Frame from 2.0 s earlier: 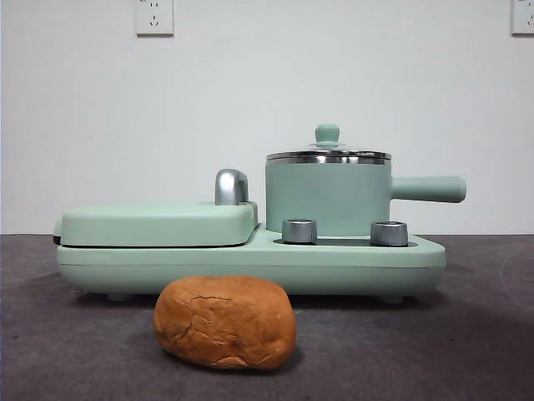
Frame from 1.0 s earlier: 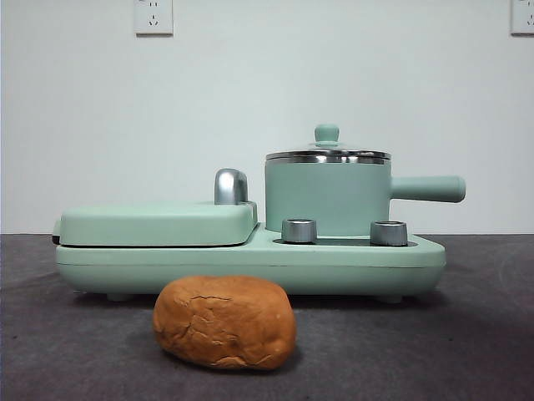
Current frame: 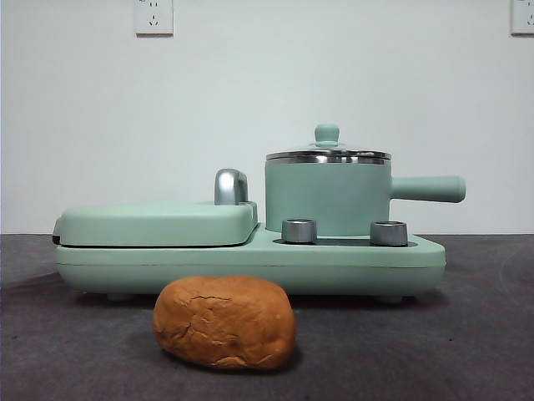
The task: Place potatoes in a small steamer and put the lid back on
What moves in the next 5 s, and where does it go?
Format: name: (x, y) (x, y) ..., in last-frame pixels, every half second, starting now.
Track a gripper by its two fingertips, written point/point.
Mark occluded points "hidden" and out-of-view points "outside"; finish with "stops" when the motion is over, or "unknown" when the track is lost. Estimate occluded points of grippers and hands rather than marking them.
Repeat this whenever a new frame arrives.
glass lid with green knob: (328, 148) (328, 148) (328, 148) (328, 148) (328, 148) (328, 148) (328, 148) (328, 148) (328, 148) (328, 148) (316, 113)
left gripper: outside (96, 0)/(79, 5) (111, 11)/(93, 17) (160, 9)/(141, 17) (242, 57)/(219, 68) (310, 86)/(287, 95) (350, 113)/(327, 120) (346, 132)/(326, 136) (343, 133)/(331, 135) (342, 132)/(331, 135) (328, 90)/(316, 94)
right gripper: outside (470, 13)/(489, 9) (451, 24)/(475, 22) (453, 25)/(482, 24) (453, 20)/(482, 21) stops

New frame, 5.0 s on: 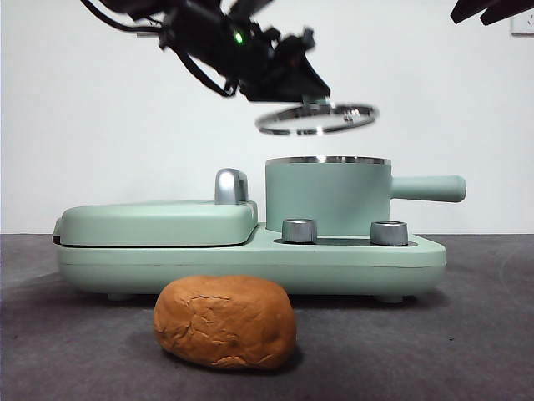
brown potato: (224, 322) (224, 322) (224, 322) (224, 322) (224, 322) (224, 322) (224, 323) (249, 290) (370, 128) (397, 20) (349, 53)
glass lid with green knob: (317, 115) (280, 62) (201, 60) (110, 44) (84, 31) (82, 29) (81, 29) (80, 30) (78, 31) (78, 29) (80, 26)
left gripper: (330, 93)/(318, 96) (292, 35)/(281, 40) (210, 23)/(200, 29) (117, 6)/(107, 12) (90, 1)/(80, 2) stops
right gripper: (453, 20)/(482, 22) (452, 20)/(482, 22) (423, 16)/(451, 22) (334, 23)/(360, 43) (264, 143)/(291, 156) (223, 255)/(259, 242) (215, 316)/(249, 293) (249, 307)/(278, 283) (362, 134)/(397, 132) (387, 17)/(420, 26) (338, 53)/(374, 60)

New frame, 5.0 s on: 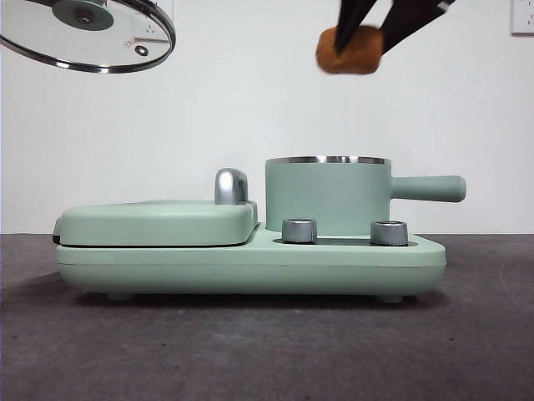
brown potato: (350, 50) (332, 124) hidden hidden hidden hidden hidden hidden hidden hidden hidden
glass lid with green knob: (80, 26) (80, 26) (80, 26) (80, 27) (80, 27) (86, 36) (129, 50) (208, 82) (276, 89) (320, 124) (323, 136)
left gripper: (87, 0)/(78, 0) (87, 0)/(78, 0) (87, 0)/(78, 0) (86, 0)/(77, 0) (86, 0)/(77, 0) (95, 3)/(85, 6) (145, 13)/(133, 20) (225, 51)/(213, 56) (289, 61)/(277, 66) (332, 101)/(321, 105) (336, 114)/(325, 117)
right gripper: (339, 50)/(375, 57) (322, 125)/(355, 128) (319, 178)/(352, 178) (316, 181)/(348, 181) (339, 82)/(378, 91) (398, 39)/(443, 55) (457, 15)/(504, 35) (478, 16)/(526, 38) (482, 23)/(531, 44) (487, 29)/(532, 47) (487, 29)/(532, 47)

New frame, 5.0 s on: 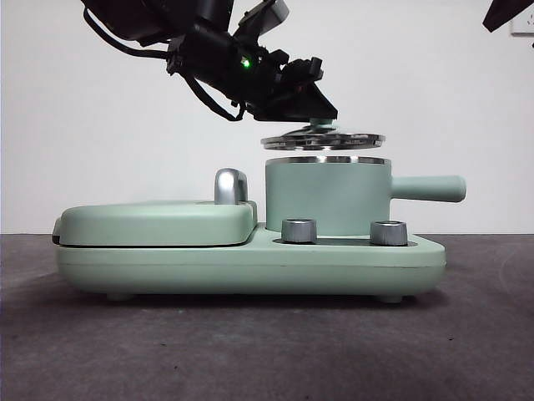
glass lid with green knob: (323, 136) (324, 146) (326, 147) stops
left gripper: (336, 114)/(325, 118) (338, 127)/(327, 130) (341, 129)/(330, 131) (343, 132)/(332, 134) (344, 129)/(329, 133) (332, 107)/(306, 119) (264, 62)/(236, 86) (152, 41)/(121, 70) (64, 27)/(28, 63) (31, 18)/(0, 59) (13, 30)/(0, 71)
right gripper: (487, 29)/(532, 47) (488, 30)/(532, 47) (488, 31)/(532, 48) (491, 34)/(532, 51) (492, 34)/(532, 51) (492, 35)/(532, 52) (493, 36)/(532, 52) (497, 39)/(532, 55) (503, 46)/(532, 62) (510, 49)/(532, 65) (523, 53)/(532, 69)

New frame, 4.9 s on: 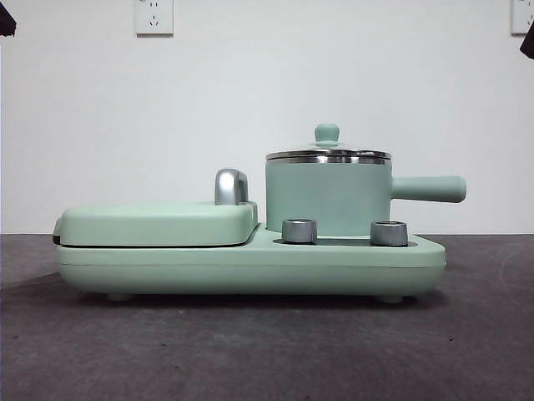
right gripper: (523, 53)/(532, 69) (524, 52)/(532, 68) (524, 51)/(532, 67) (522, 50)/(532, 66) (526, 37)/(532, 54) outside outside outside outside outside outside

